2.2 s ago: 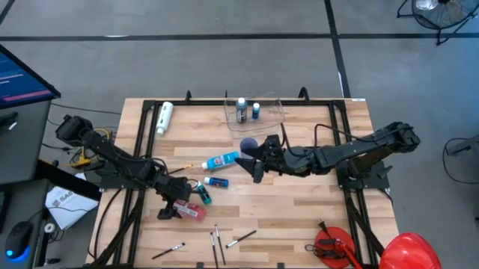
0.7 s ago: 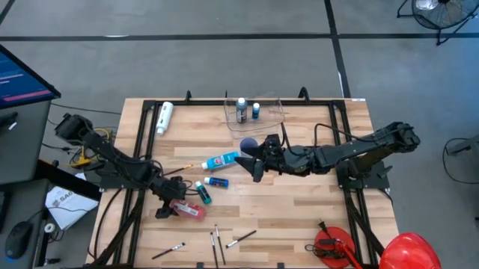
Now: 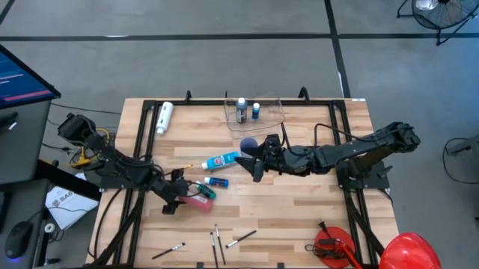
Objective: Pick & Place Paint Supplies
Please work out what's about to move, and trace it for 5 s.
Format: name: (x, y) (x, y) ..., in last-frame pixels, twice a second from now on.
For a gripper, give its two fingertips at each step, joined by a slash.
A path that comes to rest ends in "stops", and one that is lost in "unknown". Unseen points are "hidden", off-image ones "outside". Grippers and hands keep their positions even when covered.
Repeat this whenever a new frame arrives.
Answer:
pink paint bottle: (195, 200) (193, 203) (197, 209) (199, 210) (202, 208) (205, 202) (211, 195) (213, 192) (212, 192) (206, 182) (206, 173)
robot's left gripper: (186, 192)/(184, 204) (184, 200)/(183, 210) (189, 205)/(187, 215) (191, 206)/(188, 216) (196, 206)/(193, 216) (199, 200)/(197, 209) (208, 193)/(205, 203) (209, 191)/(207, 201) (209, 191)/(207, 201) (207, 175)/(205, 186) (206, 166)/(204, 179)
robot's right gripper: (235, 158)/(241, 150) (235, 159)/(241, 151) (234, 165)/(239, 156) (224, 179)/(229, 169) (209, 197)/(215, 184) (218, 207)/(224, 192) (220, 202)/(226, 188) (221, 202)/(227, 188) (224, 201)/(228, 193) (218, 196)/(223, 188) (216, 196)/(221, 188)

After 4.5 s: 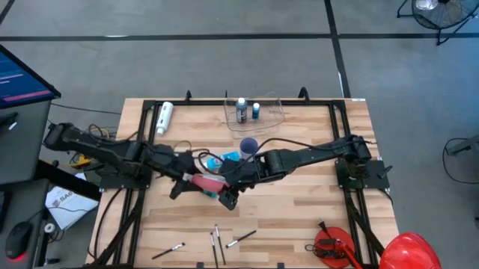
pink paint bottle: (206, 182) (206, 173) (206, 164) (206, 155) (200, 136) (199, 134) (198, 131) (198, 127) stops
robot's left gripper: (207, 175)/(205, 186) (206, 166)/(204, 179) (191, 141)/(191, 153) (190, 131)/(187, 143) (189, 122)/(181, 135) (190, 118)/(181, 132) (190, 117)/(182, 132) (190, 112)/(181, 127) (195, 113)/(185, 128) (194, 109)/(185, 122) (194, 110)/(187, 120)
robot's right gripper: (218, 196)/(223, 188) (216, 196)/(221, 188) (215, 191)/(219, 183) (212, 170)/(216, 162) (204, 154)/(208, 146) (203, 151)/(207, 143) (203, 149)/(207, 141) (202, 144)/(207, 137) stops

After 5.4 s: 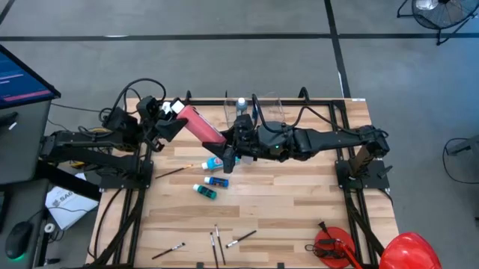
pink paint bottle: (199, 125) (200, 126) (201, 127) (204, 126) (217, 125) (231, 120) (242, 110) (243, 114) (242, 115) (240, 116) (239, 119)
robot's left gripper: (194, 110)/(187, 118) (194, 110)/(188, 118) (196, 112)/(190, 120) (199, 111)/(195, 118) (213, 111)/(214, 118) (232, 105)/(238, 112) (239, 99)/(247, 104) (241, 105)/(249, 110) (240, 107)/(248, 111) (236, 108)/(243, 112) (239, 112)/(246, 116)
robot's right gripper: (203, 143)/(208, 136) (203, 144)/(209, 135) (203, 146)/(211, 135) (212, 145)/(222, 130) (230, 150)/(241, 128) (249, 173)/(252, 149) (290, 169)/(285, 147) (288, 165)/(286, 144) stops

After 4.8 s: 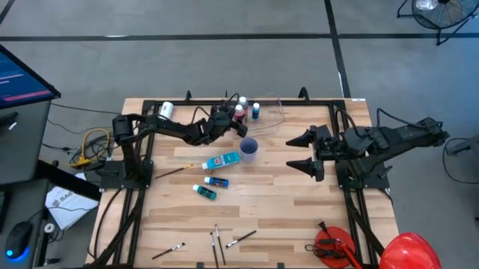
robot's left gripper: (238, 110)/(245, 114) (237, 111)/(247, 117) (236, 107)/(250, 117) (227, 96)/(242, 106) (224, 110)/(233, 121) (219, 131)/(224, 142) (214, 141)/(218, 153) (215, 144)/(218, 156) stops
robot's right gripper: (286, 163)/(286, 145) (286, 163)/(286, 144) (285, 161)/(286, 142) (284, 157)/(285, 138) (283, 153)/(285, 135) (273, 151)/(275, 138) (259, 152)/(262, 144) stops

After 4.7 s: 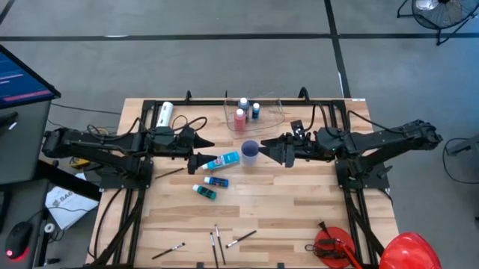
robot's left gripper: (215, 145)/(218, 157) (215, 145)/(218, 157) (215, 152)/(216, 164) (205, 185)/(202, 197) (210, 218)/(207, 231) (225, 243)/(224, 255) (228, 239)/(227, 250) (230, 239)/(229, 250) (231, 240)/(229, 252) (231, 231)/(230, 241) (230, 235)/(229, 239)
robot's right gripper: (258, 149)/(261, 143) (259, 164)/(262, 158) (257, 191)/(262, 182) (258, 223)/(258, 205) (264, 236)/(258, 219) (260, 242)/(254, 225) (260, 244)/(254, 228) (258, 243)/(252, 226) (255, 239)/(250, 222) stops

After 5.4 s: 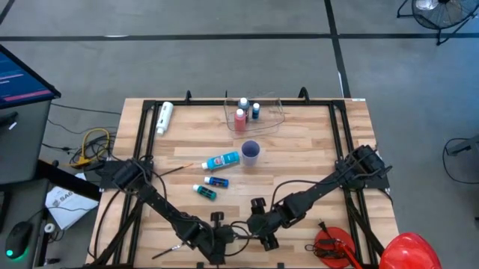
black-handled paintbrush: (242, 238) (243, 235) (244, 229) (245, 226) (246, 223) (248, 222) (248, 219) (238, 198) (232, 164) (227, 143) (227, 134)
robot's left gripper: (228, 239)/(228, 240) (232, 234)/(232, 234) (238, 227)/(238, 227) (238, 223)/(238, 224) (235, 224)/(235, 227) (223, 214)/(224, 225) (218, 191)/(222, 199) (210, 186)/(213, 192) (223, 168)/(225, 175) (227, 169)/(228, 177) (227, 164)/(227, 172)
robot's right gripper: (254, 238)/(250, 221) (256, 240)/(252, 223) (254, 234)/(252, 219) (256, 228)/(255, 223) (258, 226)/(258, 225) (260, 224)/(260, 224) (259, 224)/(259, 224) (243, 201)/(243, 200) (233, 171)/(234, 170) (228, 149)/(228, 149) (226, 142)/(227, 142)

